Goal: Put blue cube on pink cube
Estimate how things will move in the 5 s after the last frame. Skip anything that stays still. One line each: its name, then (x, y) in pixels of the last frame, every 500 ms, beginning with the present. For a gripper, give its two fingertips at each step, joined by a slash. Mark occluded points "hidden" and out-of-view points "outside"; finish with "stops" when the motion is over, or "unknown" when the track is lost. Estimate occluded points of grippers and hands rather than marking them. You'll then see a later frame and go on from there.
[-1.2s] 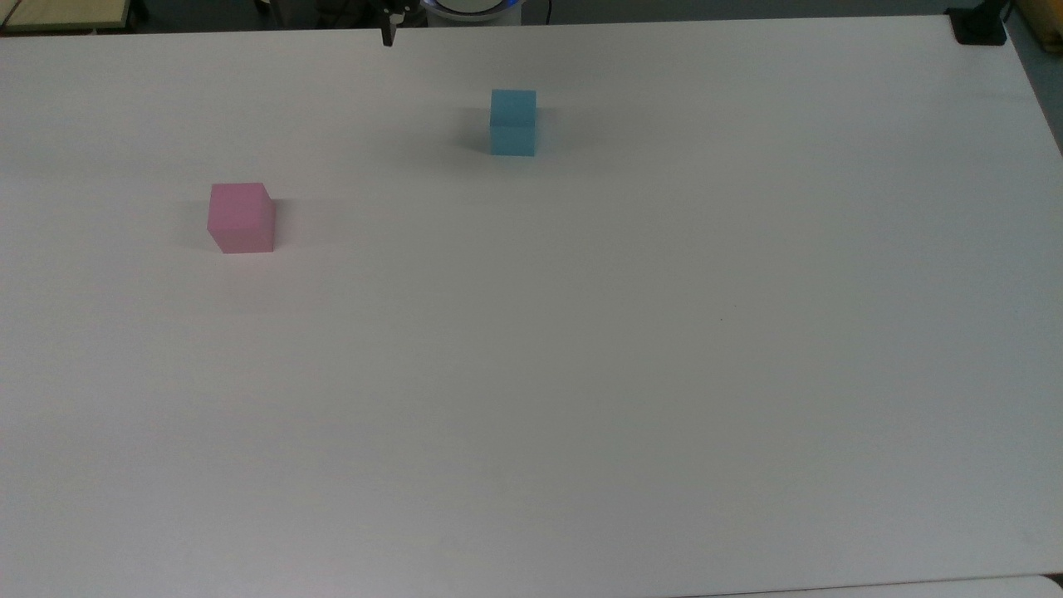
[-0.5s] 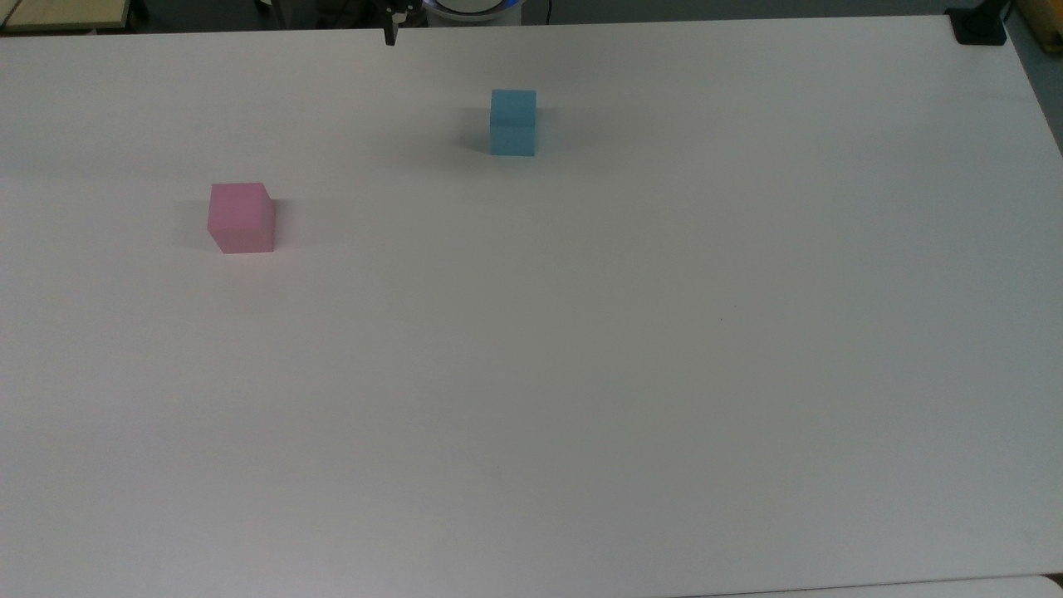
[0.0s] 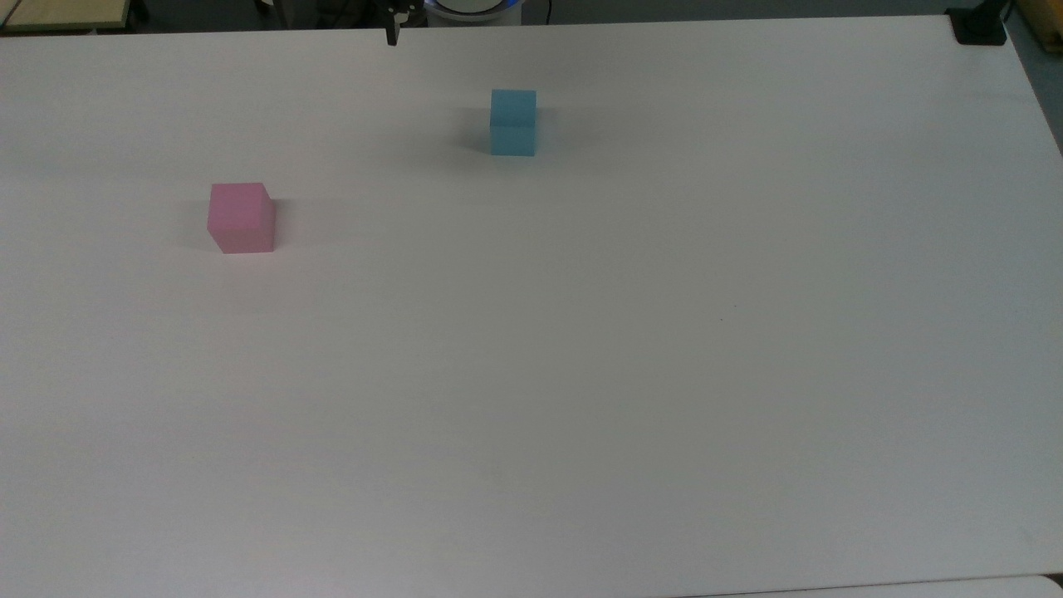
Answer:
blue cube: (513, 123) (513, 123) (513, 123) (513, 123) (513, 123) (512, 123) (512, 121) (507, 118) (510, 81) (514, 26) (443, 36)
gripper: (292, 25)/(387, 39) outside/(426, 8) outside outside (494, 79)/(562, 81) (492, 105)/(556, 109) (480, 107)/(544, 112) (492, 120)/(531, 123) (484, 79)/(527, 82) outside (415, 30)/(470, 29)

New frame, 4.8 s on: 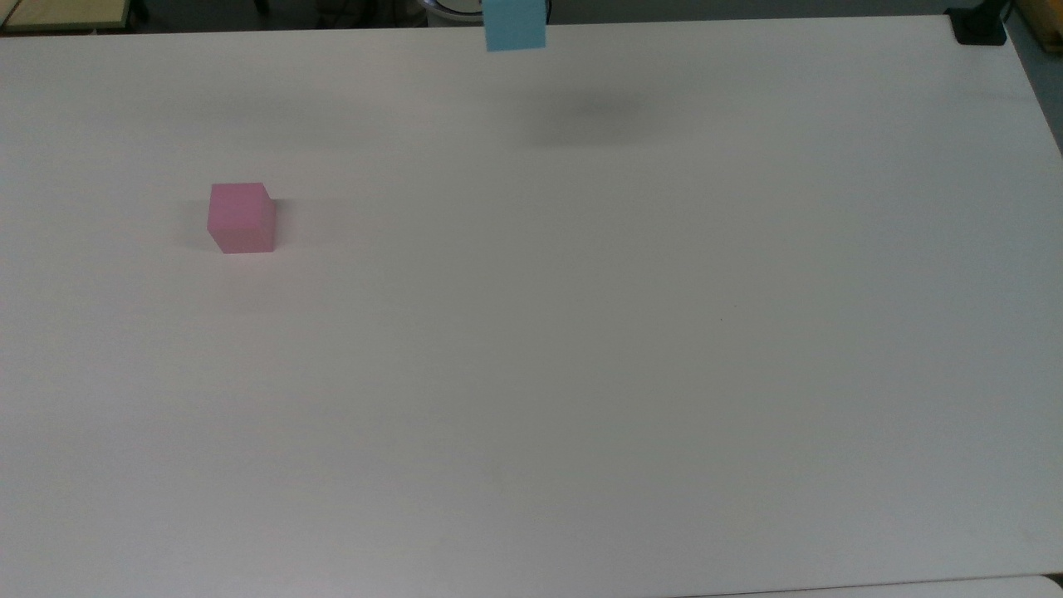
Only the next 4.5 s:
blue cube: (515, 8) (360, 68) (294, 123) (231, 161) (218, 173) (223, 190) stops
gripper: outside (330, 68)/(385, 70) (270, 120)/(322, 122) (208, 157)/(258, 161) (197, 170)/(244, 174) (202, 189)/(248, 191) (184, 184)/(261, 188) (196, 134)/(283, 144) (355, 64)/(447, 80) (362, 26)/(455, 39)

